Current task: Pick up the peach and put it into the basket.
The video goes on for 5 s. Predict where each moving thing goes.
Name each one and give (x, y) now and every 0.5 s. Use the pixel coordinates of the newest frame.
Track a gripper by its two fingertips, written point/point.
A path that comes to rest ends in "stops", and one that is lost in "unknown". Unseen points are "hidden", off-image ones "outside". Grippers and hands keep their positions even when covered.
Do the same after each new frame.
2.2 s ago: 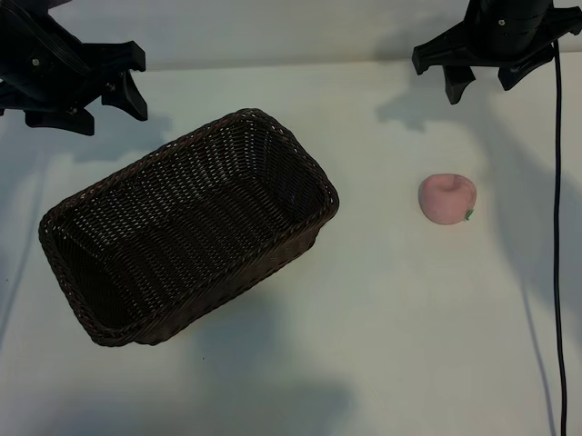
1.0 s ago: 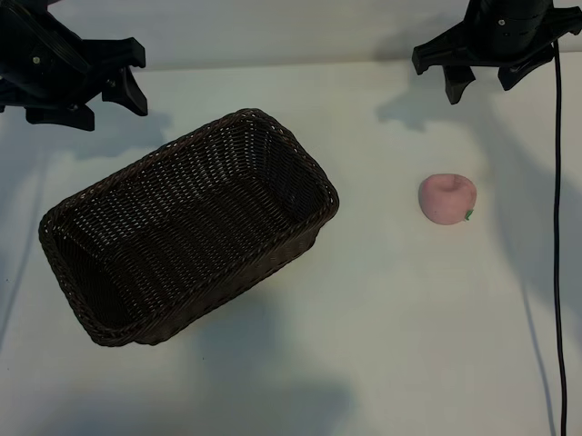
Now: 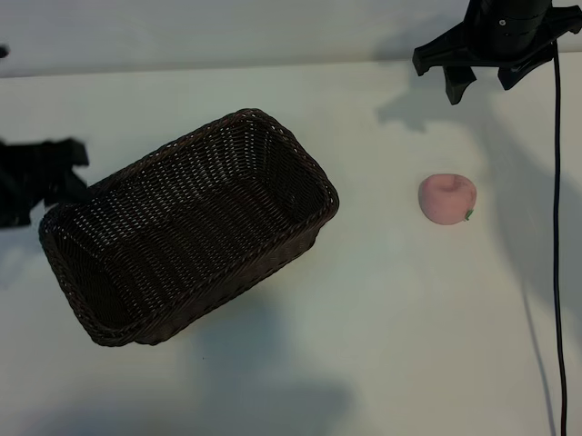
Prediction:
dark brown wicker basket: (189, 227) (189, 227) (189, 227) (189, 227) (189, 228) (189, 221) (198, 181) (212, 150) (244, 145) (283, 153) (284, 166)
robot's left gripper: (28, 214)/(78, 195) (34, 297)/(80, 269) (57, 302)/(98, 274) (75, 308)/(112, 282) (92, 294)/(99, 289) (93, 286)/(99, 280) (84, 247)/(91, 242) (95, 172)/(103, 169) (142, 154)/(149, 152) (183, 162)/(190, 160) (189, 179)/(195, 178)

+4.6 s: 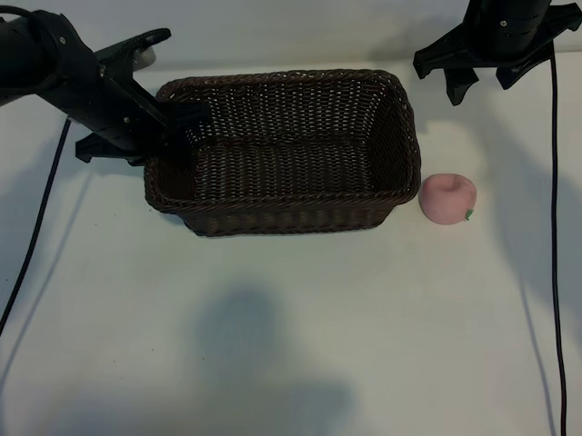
dark brown wicker basket: (283, 153) (285, 170) stops
robot's left gripper: (184, 165)/(191, 163) (189, 179)/(196, 177) (178, 182)/(208, 175) (142, 135)/(188, 126) (87, 113)/(139, 107) (91, 129)/(140, 123) (97, 133)/(141, 127) (99, 131)/(141, 125) (93, 128)/(135, 123) stops
robot's right gripper: (455, 98)/(498, 84) (455, 98)/(498, 84) (455, 98)/(498, 84) (455, 98)/(498, 84) (455, 98)/(498, 84) (455, 98)/(498, 84) (458, 95)/(502, 85) (463, 92)/(509, 85) (468, 149)/(512, 143) (452, 184)/(494, 181) (466, 185)/(471, 185)

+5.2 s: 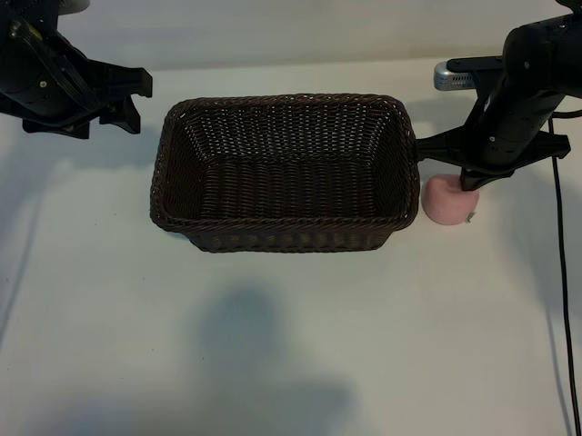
pink peach: (450, 199) (447, 201) (450, 200) (449, 200) (450, 199) (453, 179) (454, 118) (366, 140) (336, 179) (331, 199) (328, 206)
robot's right gripper: (467, 185)/(468, 185) (456, 189)/(457, 189) (434, 190)/(465, 190) (439, 189)/(460, 188) (450, 201)/(453, 201) (462, 161)/(465, 161) (455, 105)/(457, 105) (364, 116)/(367, 116) (330, 171)/(332, 170) (317, 184)/(337, 178) (299, 149)/(342, 137)

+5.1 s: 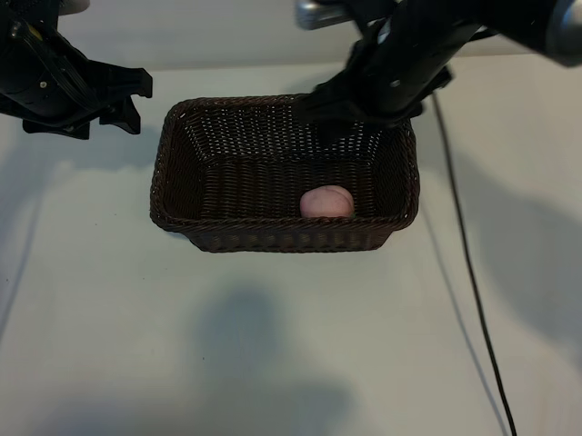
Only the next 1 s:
robot's right gripper: (324, 140)/(365, 128) (431, 136)/(473, 122) (446, 131)/(489, 118)

